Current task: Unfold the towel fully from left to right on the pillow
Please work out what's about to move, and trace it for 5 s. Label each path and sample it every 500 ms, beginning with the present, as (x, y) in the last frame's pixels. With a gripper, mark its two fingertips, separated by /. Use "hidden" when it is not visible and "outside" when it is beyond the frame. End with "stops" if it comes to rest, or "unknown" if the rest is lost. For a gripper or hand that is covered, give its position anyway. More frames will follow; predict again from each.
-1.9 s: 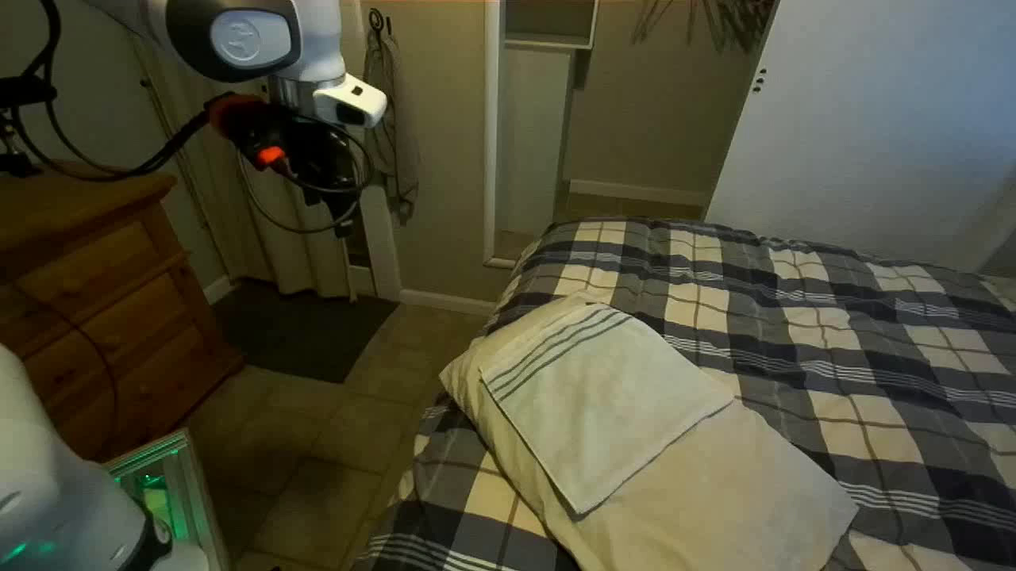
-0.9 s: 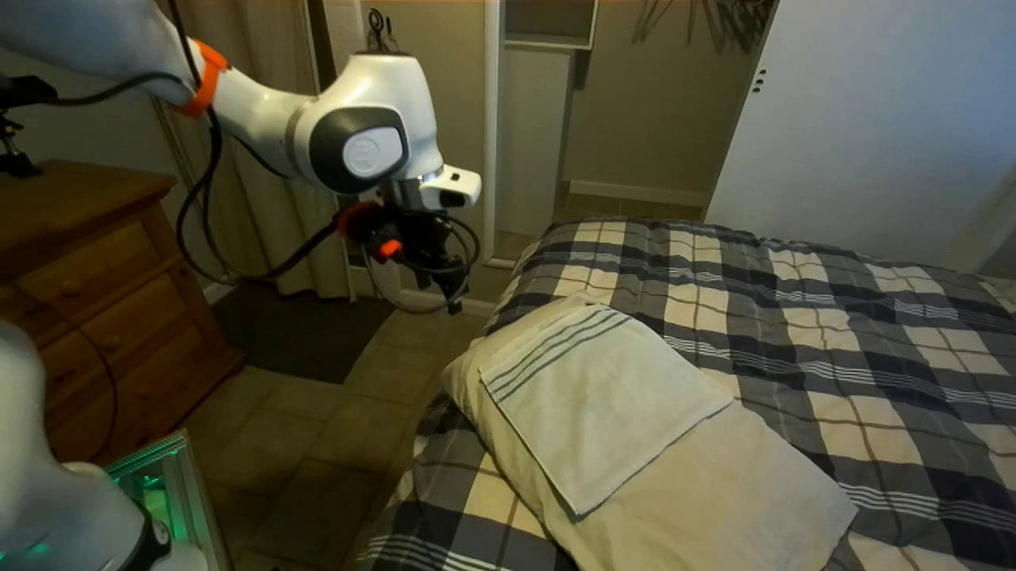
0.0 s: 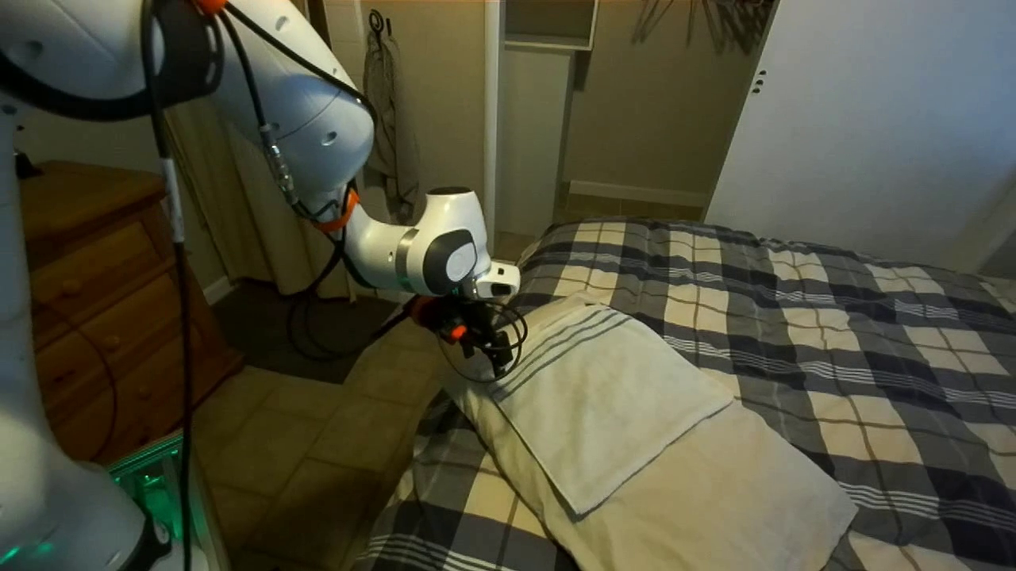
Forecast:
white striped towel: (603, 400) (603, 400) (603, 400) (603, 400) (604, 400) (605, 400) (605, 400) (605, 400) (601, 402) (605, 417) (613, 431)
gripper: (500, 375)/(472, 357) (509, 377)/(485, 363) (510, 380)/(490, 368) (505, 378)/(495, 373) (512, 375)/(510, 374) (549, 358)/(547, 357) (561, 390)/(560, 388) (559, 391)/(558, 389) (628, 460)/(626, 457) (686, 521)/(683, 517) outside

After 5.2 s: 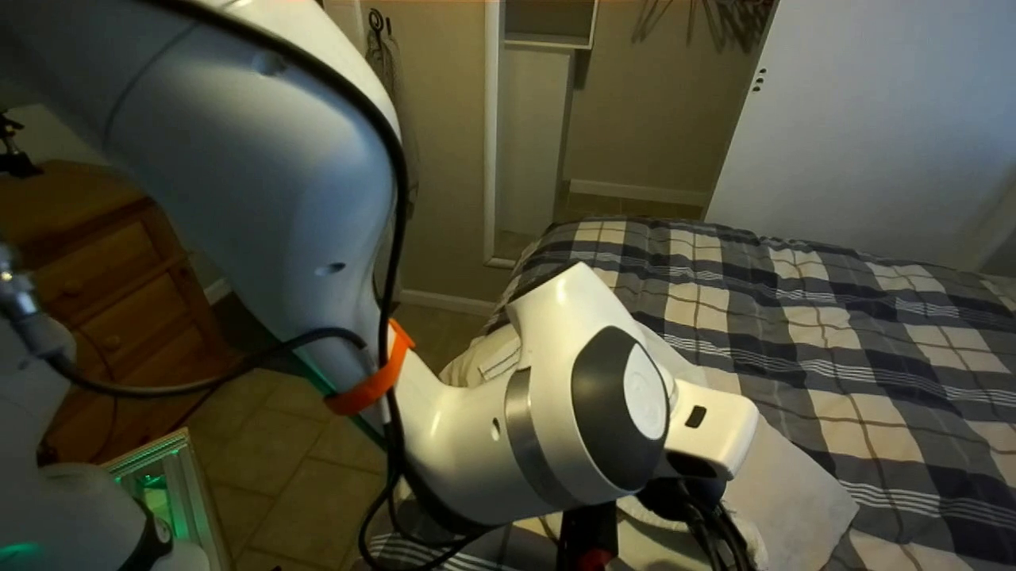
gripper: outside (764, 559)/(733, 506) (661, 527)/(644, 464) (613, 522)/(603, 463) (614, 521)/(603, 461) (609, 514)/(597, 454) (610, 528)/(598, 467) (617, 525)/(607, 466) (616, 517)/(611, 480) (616, 504)/(615, 500) (619, 507)/(617, 495)

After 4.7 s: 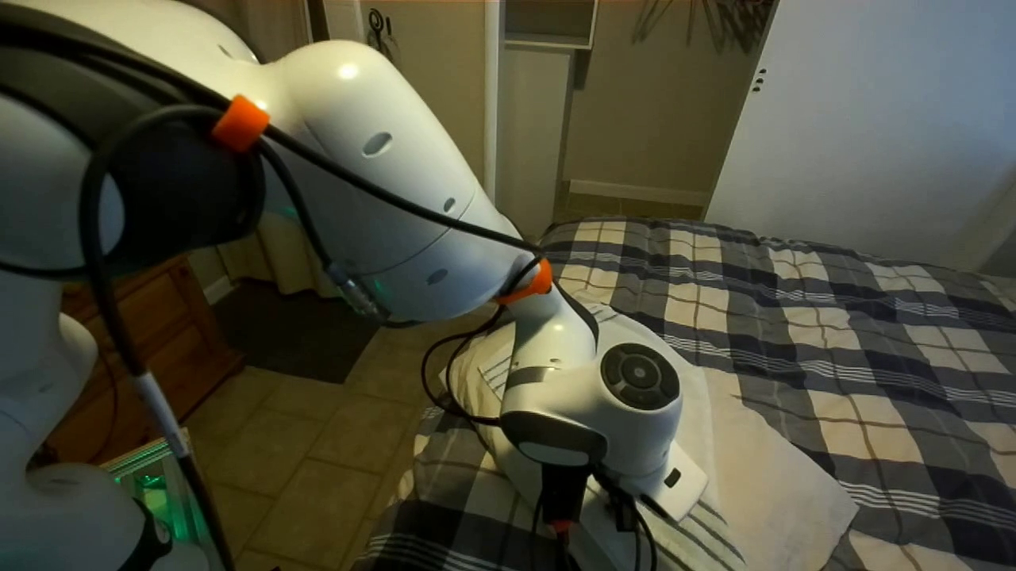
gripper: (617, 503)/(617, 502) (619, 515)/(616, 491) (620, 525)/(612, 471) (617, 525)/(611, 480) (617, 512)/(616, 499) (626, 502)/(626, 502) (625, 494)/(622, 476) (606, 504)/(599, 457) (605, 515)/(599, 470) (603, 500)/(602, 487) (608, 494)/(607, 491)

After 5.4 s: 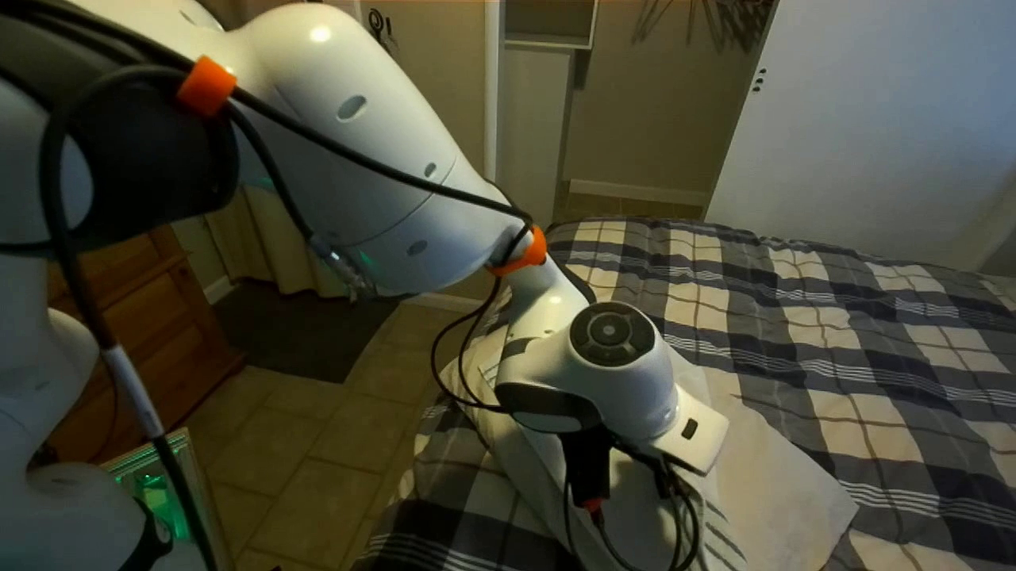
white striped towel: (619, 439) (621, 439) (626, 439) (638, 444) (654, 450) (665, 454) (675, 458) (679, 463) stops
gripper: (662, 473)/(661, 469) (681, 450)/(679, 447) (698, 443)/(696, 440) (739, 424)/(738, 420) (805, 441)/(803, 437) (832, 467)/(830, 463) (873, 490)/(870, 485) (894, 495)/(887, 483) (915, 514)/(884, 462) (827, 488)/(805, 423) (752, 481)/(733, 418)

